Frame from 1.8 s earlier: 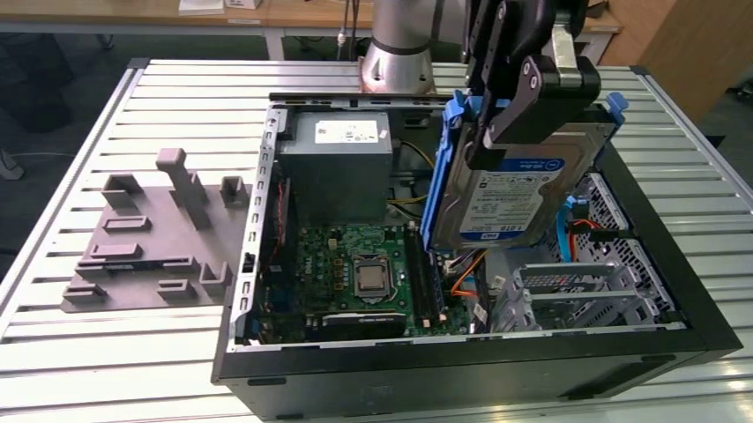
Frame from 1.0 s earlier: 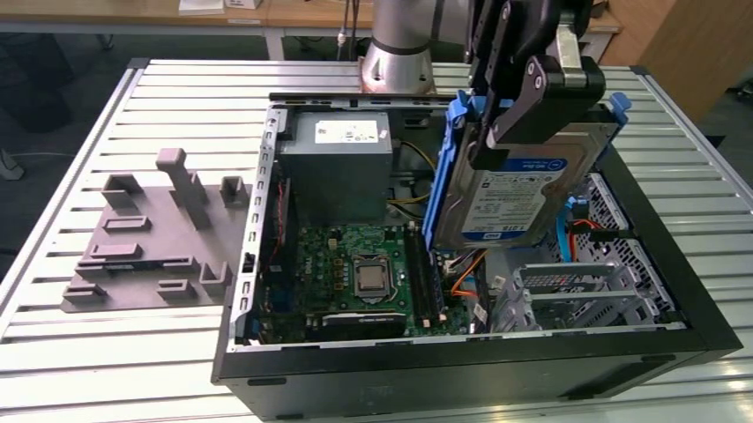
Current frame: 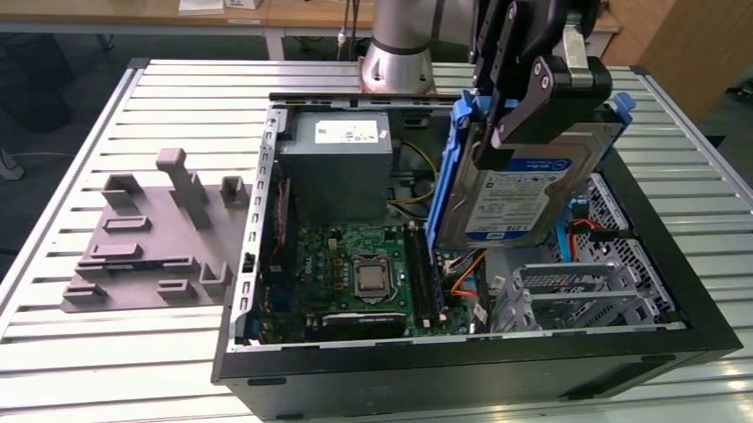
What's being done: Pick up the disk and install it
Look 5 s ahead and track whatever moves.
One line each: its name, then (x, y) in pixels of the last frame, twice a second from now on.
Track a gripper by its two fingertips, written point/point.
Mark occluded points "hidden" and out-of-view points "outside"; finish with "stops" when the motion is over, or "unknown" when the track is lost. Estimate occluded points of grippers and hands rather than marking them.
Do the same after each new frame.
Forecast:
hard disk in blue caddy: (516, 177) (518, 177) (520, 177) (521, 177) (523, 177) (524, 177) (526, 177) (528, 177) stops
gripper: (481, 136)/(490, 161) (483, 136)/(492, 161) (484, 136)/(493, 161) (486, 136)/(495, 161) (488, 136)/(497, 161) (489, 136)/(499, 161) (491, 136)/(500, 161) (493, 136)/(502, 161) stops

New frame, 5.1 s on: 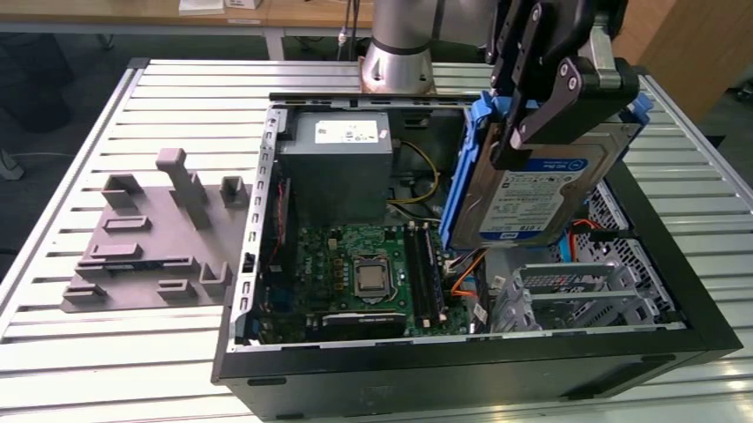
hard disk in blue caddy: (533, 177) (534, 179) (536, 181) (537, 182) (538, 184) (540, 186) (542, 187) (545, 189) (550, 192) (555, 196) (562, 198)
gripper: (497, 136)/(507, 161) (497, 138)/(507, 164) (502, 138)/(512, 164) (505, 140)/(515, 166) (505, 144)/(516, 170) (506, 145)/(516, 171) (506, 145)/(516, 171) (512, 145)/(522, 171) (517, 148)/(528, 175) (519, 154)/(531, 180) (529, 157)/(541, 183)

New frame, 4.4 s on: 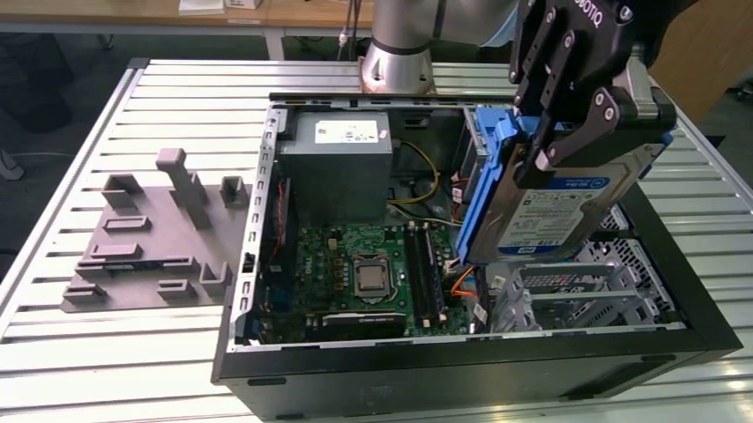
hard disk in blue caddy: (554, 195) (561, 198) (567, 201) (572, 204) (582, 208) (596, 210) (607, 213) (610, 218) (614, 219) (618, 220) (622, 221)
gripper: (518, 153)/(529, 180) (527, 156)/(538, 183) (537, 159)/(549, 185) (539, 165)/(551, 192) (549, 167)/(562, 195) (566, 169)/(581, 196) (579, 170)/(594, 198) (579, 177)/(594, 204) (586, 179)/(601, 206) (592, 180)/(607, 207) (598, 180)/(613, 207)

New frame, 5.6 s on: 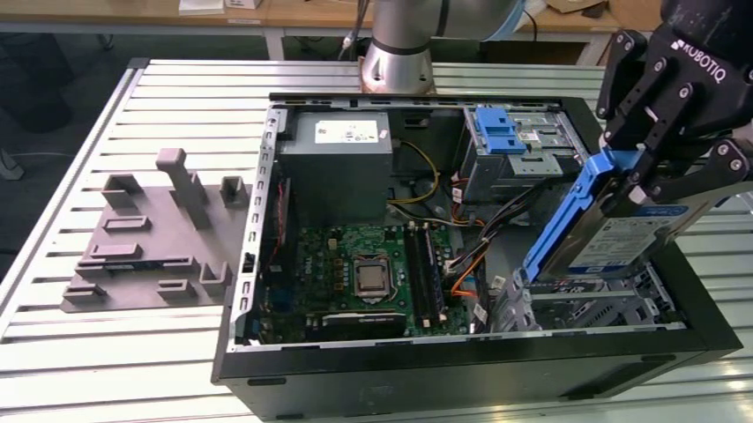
gripper: (600, 181)/(616, 208) (599, 184)/(614, 211) (597, 186)/(612, 213) (595, 188)/(611, 215) (594, 191)/(608, 217) stops

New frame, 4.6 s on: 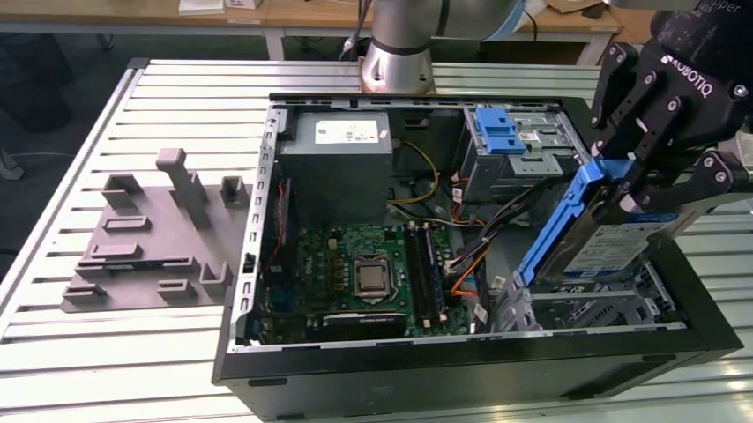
hard disk in blue caddy: (620, 228) (620, 229) (620, 229) (621, 229) (622, 227) (623, 228) (623, 230) (621, 232) (619, 235) (619, 235) (593, 265)

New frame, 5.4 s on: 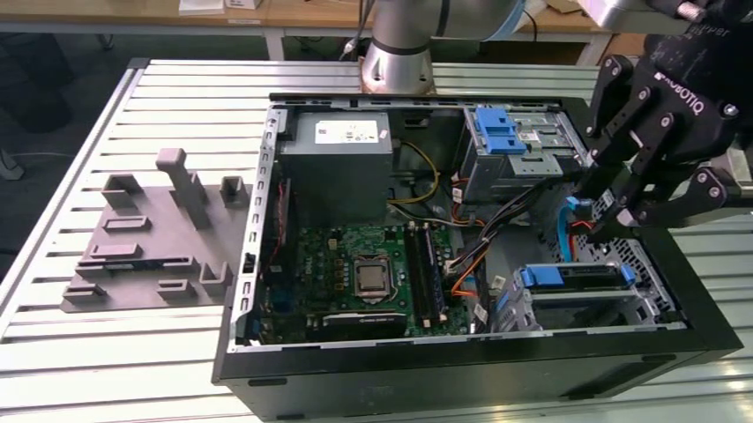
gripper: (587, 195)/(605, 229) (582, 202)/(599, 235) (581, 218)/(589, 234) (580, 232)/(580, 232) (576, 238)/(576, 238) (575, 241)/(575, 241) (572, 244)/(572, 245) (568, 250)/(568, 250) stops

